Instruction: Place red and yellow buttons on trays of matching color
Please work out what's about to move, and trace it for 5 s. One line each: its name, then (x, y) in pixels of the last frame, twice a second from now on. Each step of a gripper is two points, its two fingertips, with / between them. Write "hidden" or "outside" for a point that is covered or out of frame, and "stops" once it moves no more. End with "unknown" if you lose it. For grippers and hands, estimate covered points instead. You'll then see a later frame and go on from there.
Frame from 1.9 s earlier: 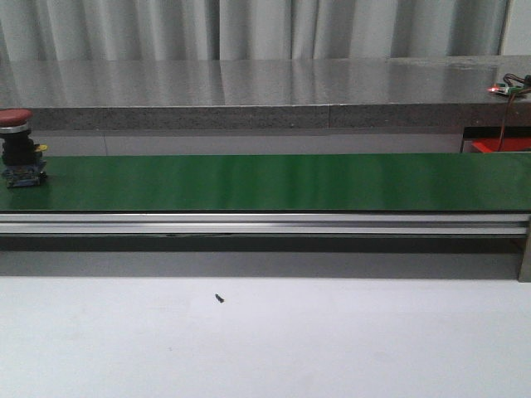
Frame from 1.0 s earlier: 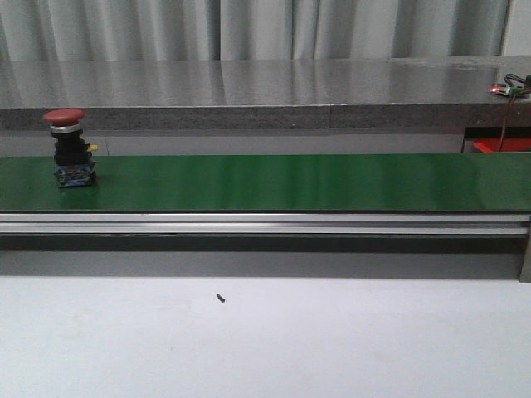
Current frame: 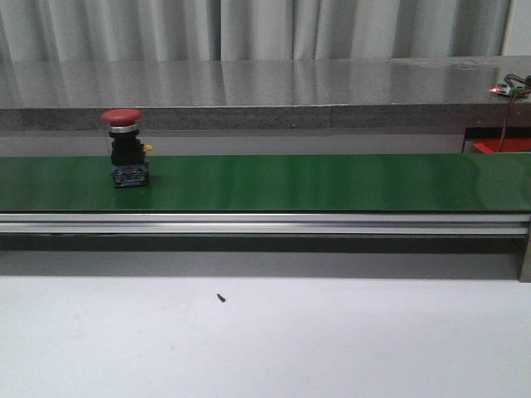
red push button: (126, 148) (155, 148) (183, 148) (211, 148) (239, 147) (270, 147) (300, 147) (330, 147) (357, 146) (386, 146) (408, 145)
red push button: hidden hidden hidden hidden hidden hidden (32, 152) (59, 152) (85, 152) (113, 152) (143, 151)
robot's right gripper: outside outside outside outside outside outside outside (529, 17)/outside (394, 23)/(451, 33) (364, 102)/(415, 101) (374, 134)/(401, 131)

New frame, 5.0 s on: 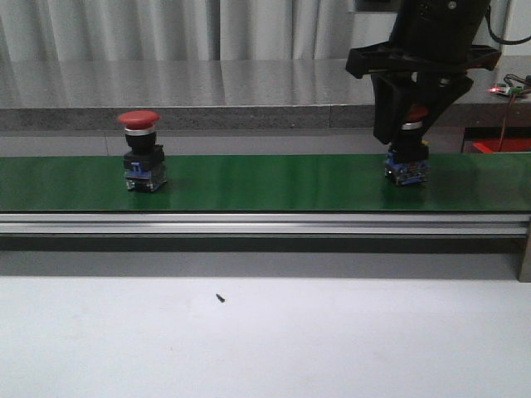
red push button: (408, 145) (469, 94) hidden hidden hidden hidden hidden hidden hidden hidden hidden
red push button: (143, 151) (172, 151) (205, 151) (235, 151) (264, 151) (293, 151) (321, 150) (347, 150) (368, 150) (392, 150) (417, 149)
robot's right gripper: (374, 134)/(401, 131) (436, 82)/(464, 82) outside outside outside outside outside (529, 55)/outside (465, 37)/(495, 41) (455, 73)/(506, 84) (387, 99)/(437, 107)

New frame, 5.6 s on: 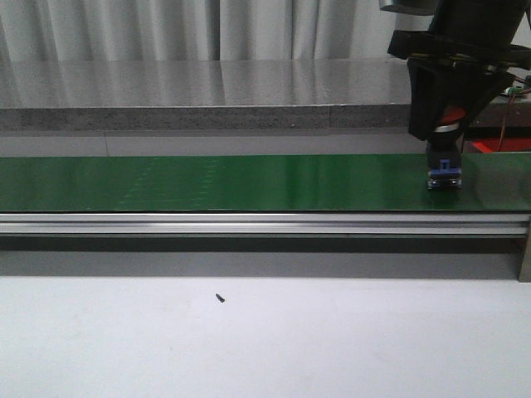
red push button: (446, 148) (457, 138) hidden hidden hidden hidden hidden hidden hidden hidden hidden
robot's right gripper: (409, 130)/(437, 131) (460, 70)/(487, 68) outside outside outside outside outside outside outside outside outside

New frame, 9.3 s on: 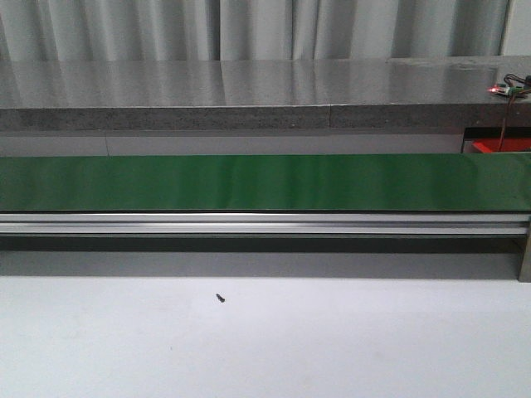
red push button: hidden hidden hidden hidden hidden hidden hidden (2, 162) (25, 160) (52, 159) (83, 159)

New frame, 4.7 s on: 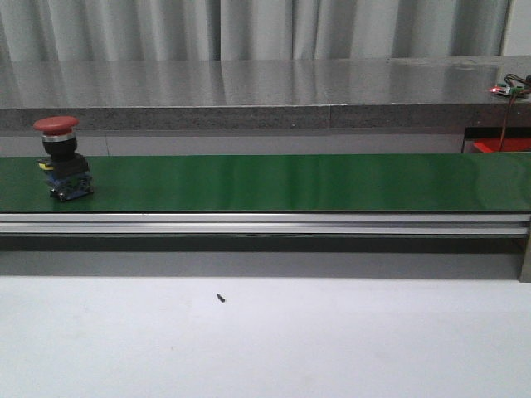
red push button: (64, 159) (95, 159) (126, 159) (157, 159) (187, 159) (218, 158) (249, 158) (280, 158) (311, 158) (342, 158) (373, 158)
yellow push button: hidden hidden hidden hidden hidden hidden hidden (2, 161) (13, 159) (35, 158) (63, 158)

